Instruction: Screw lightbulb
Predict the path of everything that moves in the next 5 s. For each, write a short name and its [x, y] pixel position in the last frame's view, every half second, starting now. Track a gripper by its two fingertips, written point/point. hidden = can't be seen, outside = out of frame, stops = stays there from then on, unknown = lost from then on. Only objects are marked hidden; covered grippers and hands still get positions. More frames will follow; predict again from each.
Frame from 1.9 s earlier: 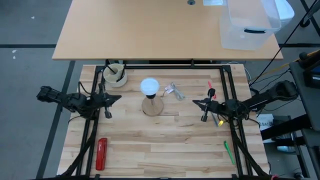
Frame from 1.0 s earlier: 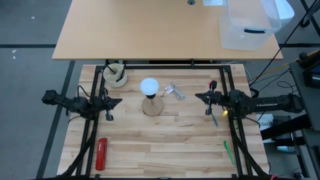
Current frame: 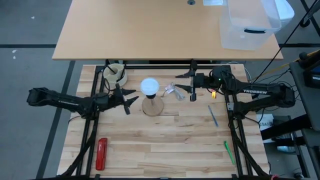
white lightbulb: [150, 87] [150, 87] [150, 87] [150, 87] [150, 88] [155, 90] [162, 91] stops
lamp with round wooden base: [152, 104] [152, 104] [152, 104] [152, 104] [152, 105] [157, 107] [161, 108] stops
robot's left gripper: [136, 91]/[138, 97] [144, 92]/[146, 99] [148, 95]/[150, 102] [156, 97]/[157, 102] [158, 100]/[158, 101] [164, 102]/[164, 103] [168, 103]/[168, 104] [173, 104]/[173, 105] [173, 103]/[173, 105] [171, 97]/[171, 105] [162, 95]/[162, 103]
robot's right gripper: [175, 84]/[175, 77] [174, 83]/[174, 74] [174, 82]/[174, 74] [174, 82]/[174, 74] [174, 83]/[174, 74] [173, 88]/[173, 79] [172, 93]/[172, 84] [172, 97]/[173, 87] [174, 97]/[177, 87] [175, 101]/[178, 91] [173, 105]/[176, 97]

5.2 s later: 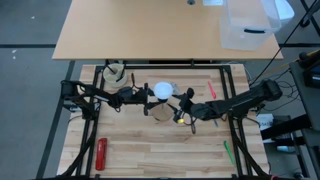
white lightbulb: [163, 91] [162, 92] [163, 91] [162, 92] [162, 92] [161, 93] [158, 98] [157, 102] [159, 102] stops
lamp with round wooden base: [162, 109] [162, 109] [162, 109] [162, 109] [161, 108] [161, 109] [159, 111] [161, 116] stops
bundled power cord with white tag: [175, 91] [175, 91] [175, 91] [175, 91] [175, 91] [176, 92] [178, 95] [178, 100] [179, 102] stops
robot's left gripper: [161, 94]/[162, 102] [161, 96]/[162, 104] [161, 96]/[162, 103] [160, 98]/[162, 106] [163, 99]/[166, 105] [167, 104]/[168, 105] [167, 111]/[167, 112] [165, 117]/[165, 118] stops
robot's right gripper: [168, 103]/[172, 95] [159, 101]/[164, 94] [159, 96]/[163, 91] [158, 97]/[162, 92] [158, 97]/[162, 92] [158, 99]/[160, 94] [156, 104]/[158, 99] [155, 108]/[156, 102] [158, 109]/[157, 103] [159, 110]/[157, 102] [163, 106]/[161, 97]

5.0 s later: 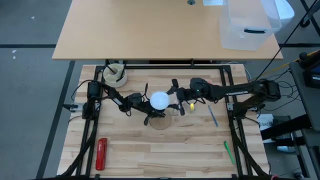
white lightbulb: [159, 100] [160, 97] [161, 94] [162, 90] [161, 88] [161, 85] [160, 84] [159, 87] [160, 91] [159, 94] [159, 94]
lamp with round wooden base: [161, 116] [161, 113] [162, 110] [162, 108] [161, 106] [160, 104] [159, 103] [159, 104] [160, 107] [161, 110] [161, 111]
robot's left gripper: [164, 117]/[164, 118] [164, 116]/[164, 117] [166, 111]/[166, 112] [166, 103]/[166, 104] [166, 98]/[166, 99] [165, 97]/[166, 98] [165, 97]/[166, 98] [166, 101]/[167, 102] [167, 106]/[167, 107] [166, 112]/[166, 113] [166, 113]/[166, 114]
robot's right gripper: [163, 106]/[161, 97] [172, 107]/[172, 97] [182, 105]/[183, 96] [171, 102]/[174, 93] [162, 97]/[167, 89] [157, 93]/[162, 86] [158, 91]/[161, 87] [157, 93]/[160, 89] [158, 97]/[160, 92] [158, 100]/[159, 95] [159, 101]/[159, 95]

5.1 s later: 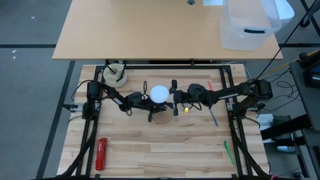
white lightbulb: [159, 94] [161, 93] [162, 93] [162, 89] [161, 86] [161, 83] [160, 85] [159, 88] [163, 91] [164, 94] [164, 94]
lamp with round wooden base: [162, 111] [162, 111] [162, 111] [161, 107] [160, 104] [160, 103] [159, 103] [159, 105] [162, 107] [163, 111] [163, 112]
robot's left gripper: [166, 113]/[166, 114] [166, 112]/[166, 113] [166, 111]/[166, 112] [167, 105]/[167, 106] [166, 98]/[166, 99] [165, 97]/[166, 97] [165, 97]/[166, 98] [166, 101]/[167, 102] [167, 106]/[168, 107] [167, 112]/[167, 113] [167, 112]/[167, 113]
robot's right gripper: [159, 101]/[159, 95] [163, 102]/[163, 92] [168, 105]/[170, 95] [168, 104]/[172, 95] [160, 97]/[166, 90] [156, 91]/[163, 84] [154, 89]/[157, 85] [154, 94]/[156, 89] [158, 97]/[158, 92] [158, 101]/[158, 96] [158, 101]/[157, 93]

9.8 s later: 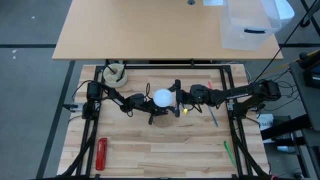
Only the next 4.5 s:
white lightbulb: [162, 98] [163, 98] [163, 98] [163, 94] [163, 90] [163, 87] [163, 87] [163, 86] [162, 87] [161, 89]
lamp with round wooden base: [162, 114] [162, 114] [162, 114] [162, 111] [161, 108] [162, 105] stops
robot's left gripper: [167, 114]/[167, 115] [167, 114]/[167, 115] [167, 114]/[167, 115] [167, 113]/[167, 114] [168, 106]/[168, 107] [167, 100]/[167, 101] [167, 100]/[167, 101] [166, 99]/[167, 101] [166, 99]/[167, 101] [167, 102]/[167, 103]
robot's right gripper: [160, 105]/[161, 92] [164, 106]/[164, 92] [168, 104]/[170, 90] [176, 104]/[179, 92] [168, 105]/[173, 94] [162, 102]/[168, 93] [161, 97]/[168, 90] [159, 96]/[166, 89] [161, 94]/[164, 91] [160, 96]/[163, 92]

